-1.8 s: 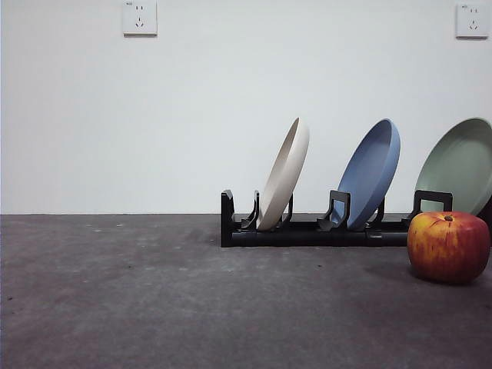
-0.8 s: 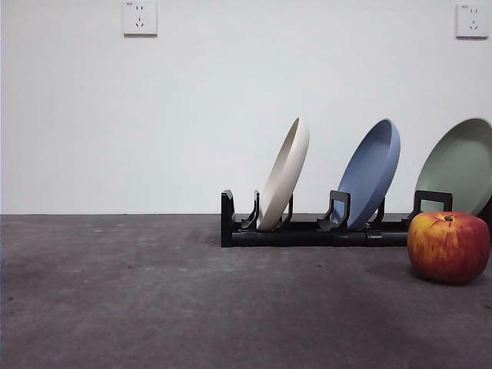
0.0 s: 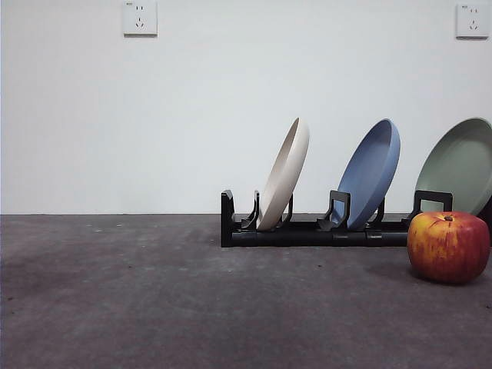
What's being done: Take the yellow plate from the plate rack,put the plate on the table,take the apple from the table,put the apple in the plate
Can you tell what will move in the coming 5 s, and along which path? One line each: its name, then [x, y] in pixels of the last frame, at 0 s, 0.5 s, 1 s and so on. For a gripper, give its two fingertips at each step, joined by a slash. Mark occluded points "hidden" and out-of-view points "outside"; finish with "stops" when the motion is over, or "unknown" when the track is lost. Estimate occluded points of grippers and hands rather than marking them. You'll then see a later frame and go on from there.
pale cream plate: [283, 175] [283, 175] [283, 175] [283, 175] [283, 175] [283, 175] [283, 175] [284, 174] [285, 170] [268, 112] [218, 10]
left gripper: outside outside outside outside outside [275, 126]/[318, 94] [287, 137]/[318, 118] [301, 131]/[310, 126] [306, 125]/[309, 123] outside outside

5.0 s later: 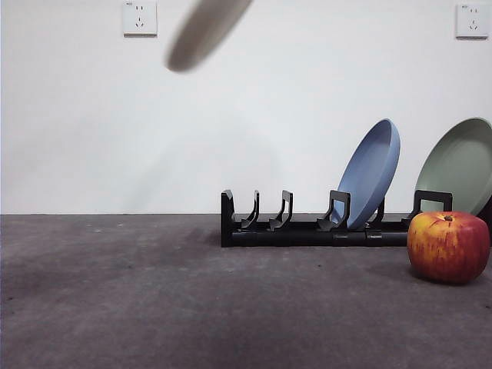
pale cream plate: [217, 8] [238, 55] [220, 248] [221, 284] stops
red and yellow apple: [448, 247] [448, 247] [448, 247] [448, 247] [448, 247] [448, 247] [449, 247] [445, 246] [387, 141] [276, 152] [232, 239]
left gripper: outside [266, 20]/[269, 26] [252, 253]/[254, 264] [250, 310]/[252, 324] outside outside outside outside outside outside outside
right gripper: outside outside outside outside outside [437, 91]/[489, 109] [406, 203]/[480, 210] [406, 249]/[475, 244] [352, 140]/[414, 142] [240, 149]/[305, 151] [192, 247]/[260, 236]

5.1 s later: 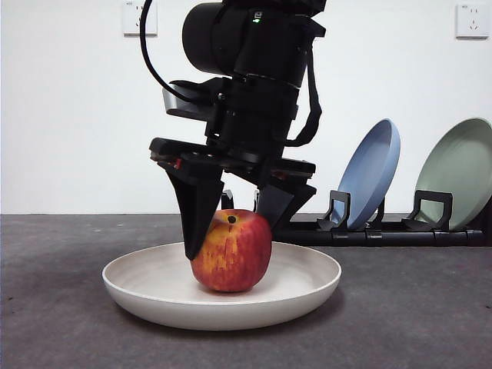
right gripper: [191, 259]/[259, 246] [193, 261]/[262, 248] [184, 262]/[266, 248] [199, 221]/[281, 215] [272, 62]/[353, 83] outside outside outside outside outside outside

